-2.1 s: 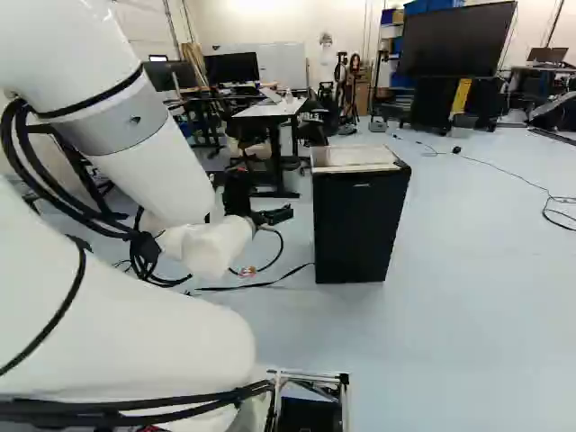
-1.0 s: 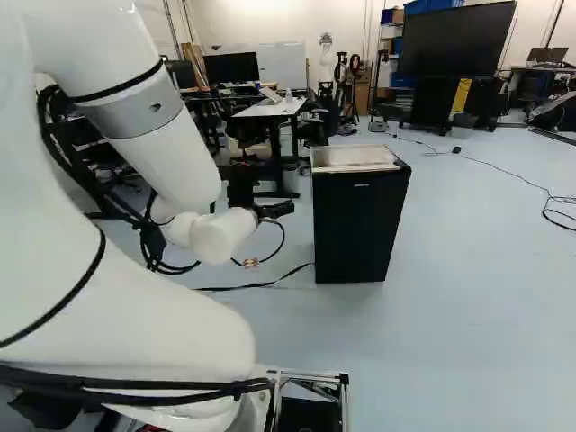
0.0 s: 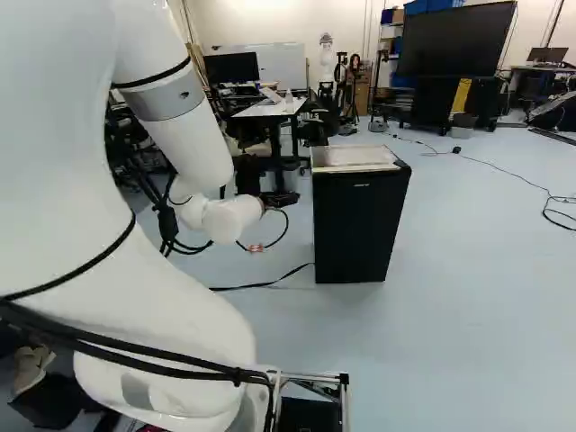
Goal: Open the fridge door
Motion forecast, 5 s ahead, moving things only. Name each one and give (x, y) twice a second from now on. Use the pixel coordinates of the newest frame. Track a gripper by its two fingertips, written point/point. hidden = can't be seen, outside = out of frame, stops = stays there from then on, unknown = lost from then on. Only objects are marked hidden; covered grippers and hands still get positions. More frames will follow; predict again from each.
robot's right gripper: (255, 194)/(292, 195) (259, 190)/(295, 191) (264, 185)/(298, 188) (268, 181)/(301, 185) (270, 177)/(301, 183) (270, 174)/(300, 182) (278, 171)/(305, 181) (287, 168)/(311, 182) (296, 169)/(317, 185) (304, 171)/(321, 191) (309, 173)/(323, 195)

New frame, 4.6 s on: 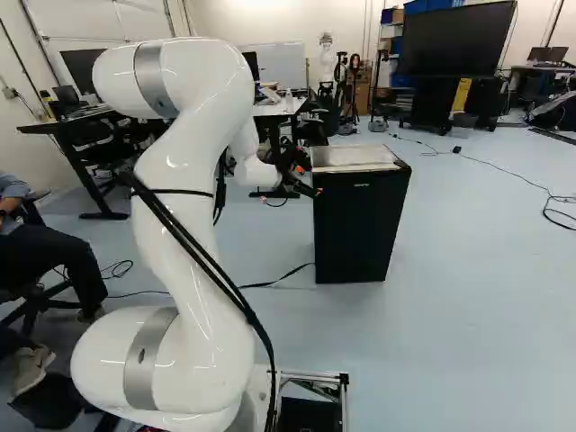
black mini fridge door: (357, 225) (357, 225) (357, 225) (357, 225) (358, 228) (359, 230) (370, 239) (407, 255) (426, 255) (441, 255) (441, 255)
black strap: (257, 284) (257, 284) (257, 284) (258, 285) (260, 285) (263, 286) (273, 291) (299, 320) (313, 328) (324, 334) (324, 334)
robot's right gripper: (305, 171)/(322, 192) (309, 173)/(323, 196) (311, 175)/(322, 199) (313, 174)/(324, 198) (317, 175)/(327, 199) (326, 188)/(330, 215) (335, 205)/(329, 234) (344, 214)/(335, 244) (348, 216)/(338, 247) (353, 210)/(348, 241) (357, 198)/(359, 229)

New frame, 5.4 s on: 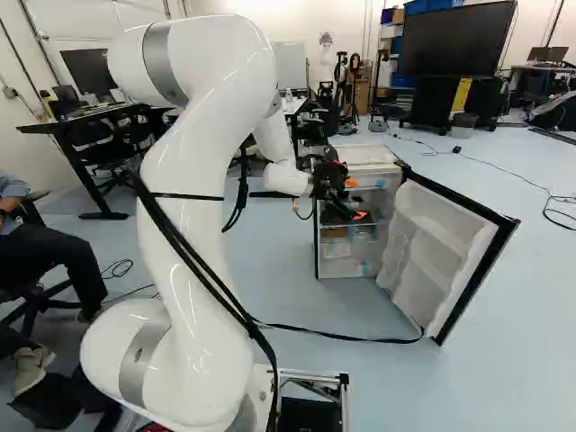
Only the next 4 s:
robot's right gripper: (357, 187)/(365, 217) (358, 177)/(373, 204) (360, 175)/(380, 199) (356, 182)/(380, 203) (354, 182)/(378, 203) (343, 180)/(370, 199) (323, 179)/(353, 194) (293, 184)/(327, 194) (268, 193)/(306, 199)

